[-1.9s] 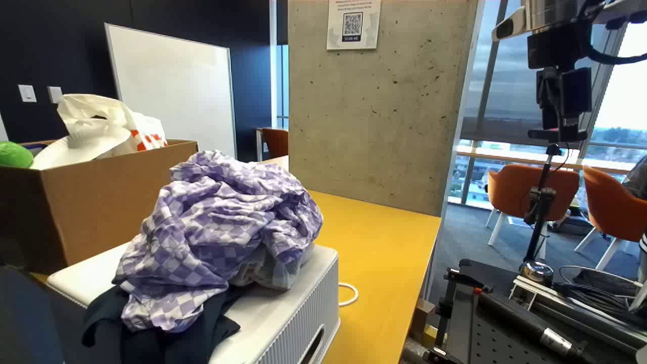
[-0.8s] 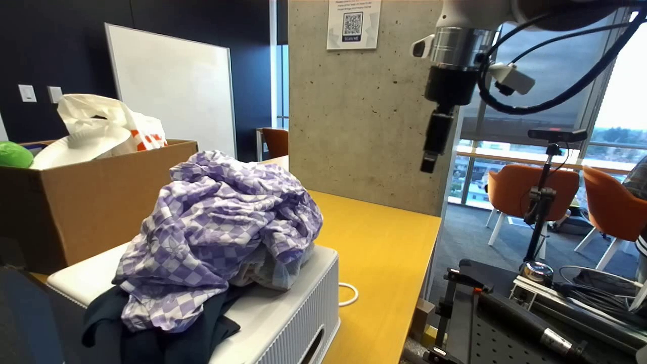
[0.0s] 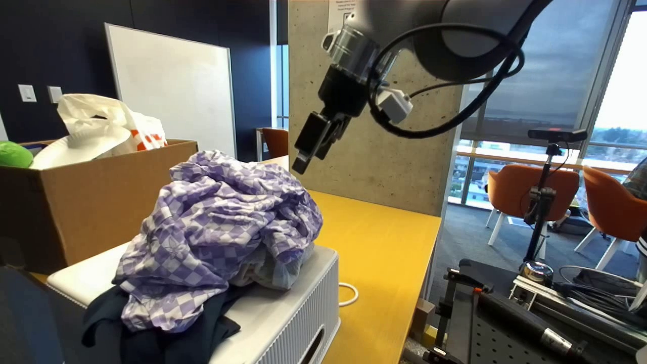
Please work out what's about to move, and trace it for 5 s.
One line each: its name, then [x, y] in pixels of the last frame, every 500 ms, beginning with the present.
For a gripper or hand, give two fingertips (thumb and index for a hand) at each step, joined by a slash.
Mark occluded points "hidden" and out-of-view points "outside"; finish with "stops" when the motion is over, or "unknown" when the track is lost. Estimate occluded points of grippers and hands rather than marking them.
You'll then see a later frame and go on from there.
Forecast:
purple checkered garment: [218, 231] [218, 231] [217, 229] [216, 227] [265, 172] [317, 113] [351, 114] [369, 167] [375, 193] [374, 206] [374, 208]
white VR controller: hidden hidden hidden hidden hidden [612, 134] [613, 145] [617, 164] hidden hidden hidden
human hand: outside outside outside outside outside [600, 128]/[586, 146] [603, 140]/[589, 157] [606, 163]/[595, 177] outside outside outside
gripper: [317, 157]/[298, 171] [278, 167]/[255, 182] [270, 189]/[258, 197] [250, 166]/[249, 166] [246, 17]/[245, 17] outside [376, 33]/[376, 33] [380, 110]/[379, 110] [382, 138]/[376, 137] [354, 127]/[338, 127] [303, 149]/[280, 151]

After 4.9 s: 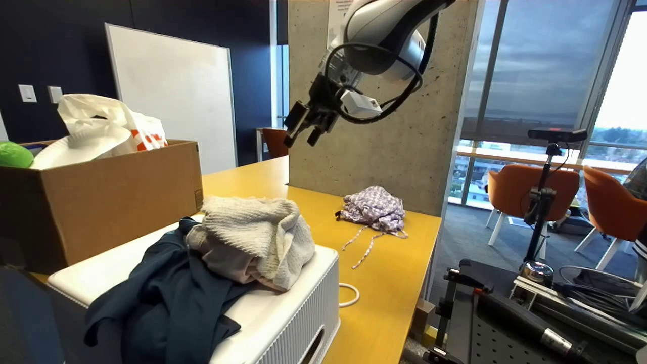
off-white knitted towel: [257, 239] [257, 239] [257, 239] [254, 231] [252, 223] [250, 198] [275, 130] [335, 127] [367, 144] [364, 146] [360, 149]
peach cloth: [243, 261] [243, 261] [243, 261] [243, 258] [243, 256] [244, 241] [265, 195] [312, 197] [343, 210] [345, 204] [348, 198]
white rope: [301, 268] [301, 268] [301, 268] [301, 268] [301, 268] [299, 266] [291, 261] [292, 259] [295, 259] [298, 256] [301, 254]
gripper: [309, 144]/[287, 146] [291, 155]/[255, 154] [304, 183]/[275, 188] [301, 210]/[283, 225] [284, 222]/[277, 231] [267, 183]/[265, 185] [290, 118]/[288, 118] [346, 113]/[344, 113] [384, 140]/[383, 141] [365, 138]/[363, 139] [370, 101]/[365, 103]

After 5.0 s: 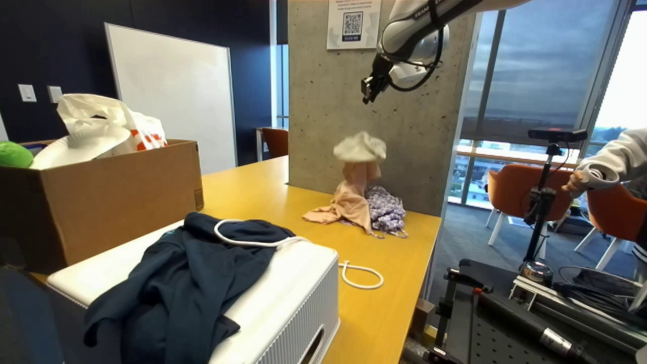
off-white knitted towel: [360, 149] [360, 171] [360, 190] stops
peach cloth: [348, 198] [343, 204] [340, 209] stops
gripper: [370, 101]/[365, 103] [356, 117]/[342, 123] [341, 120]/[323, 128] [332, 158]/[319, 169] [315, 201]/[309, 217] [302, 205]/[296, 222] [300, 208]/[296, 225] [280, 219]/[282, 238] [261, 225]/[268, 245] [247, 238]/[251, 248] [243, 224]/[243, 225]

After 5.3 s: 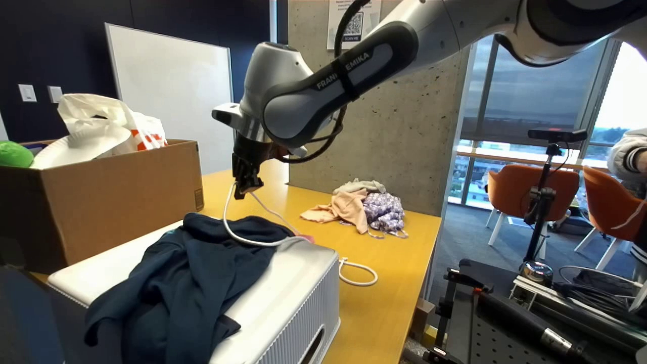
white rope: [292, 240] [281, 203] [288, 190] [303, 184] [304, 191] [296, 199] [288, 215] stops
white VR controller: hidden [633, 167] [610, 180] [620, 187] [630, 187] [637, 170] [637, 164] hidden hidden hidden hidden
human hand: [645, 159]/[643, 172] [627, 167]/[615, 184] [597, 178]/[587, 194] [606, 182]/[595, 198] [618, 182]/[610, 198] [631, 165]/[623, 179] [636, 160]/[627, 172] outside outside outside outside
gripper: [238, 199]/[239, 199] [246, 138]/[246, 138] [286, 125]/[287, 126] [302, 118]/[302, 118] [306, 132]/[307, 138] [291, 127]/[291, 147] [284, 132]/[278, 150] [238, 145]/[224, 158] [198, 196]/[179, 212] [192, 209]/[171, 227] [206, 211]/[186, 229]

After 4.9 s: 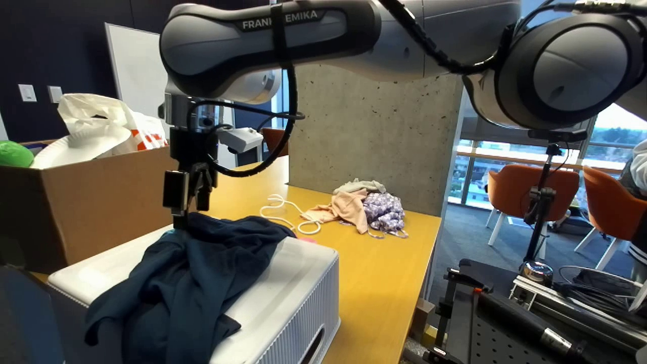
navy blue garment: [183, 285] [183, 285] [183, 284] [182, 274] [219, 229] [255, 184] [281, 150] [286, 135] [237, 154] [188, 185] [179, 265]
human hand: outside outside outside [644, 152]/[641, 164] [635, 138]/[628, 151] [625, 125]/[615, 139] [627, 120]/[617, 134] [645, 127]/[640, 139] outside outside outside
gripper: [204, 211]/[183, 229] [214, 221]/[201, 234] [211, 229]/[208, 231] [200, 207]/[199, 208] [236, 135]/[235, 135] [274, 75]/[273, 76] [291, 43]/[290, 44] [277, 44]/[276, 45] [215, 80]/[214, 80] [143, 71]/[135, 71] [188, 91]/[170, 93]

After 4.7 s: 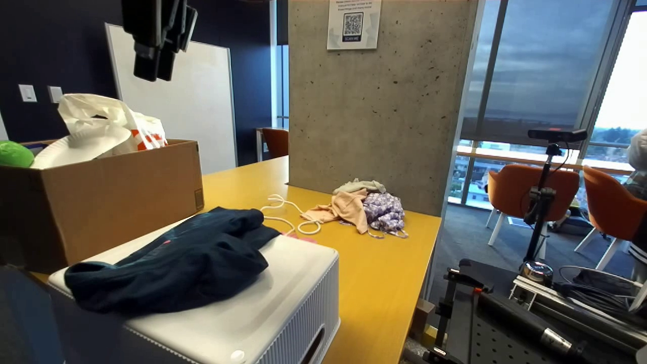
gripper: [162, 79]/[148, 80] [209, 103]/[186, 107] [250, 147]/[235, 155] [275, 182]/[266, 195] [266, 185]/[256, 199] [258, 210]/[247, 231] [240, 244]/[228, 273] [215, 254]/[202, 286] [195, 255]/[179, 290] [193, 269]/[183, 292] [182, 270]/[181, 272]

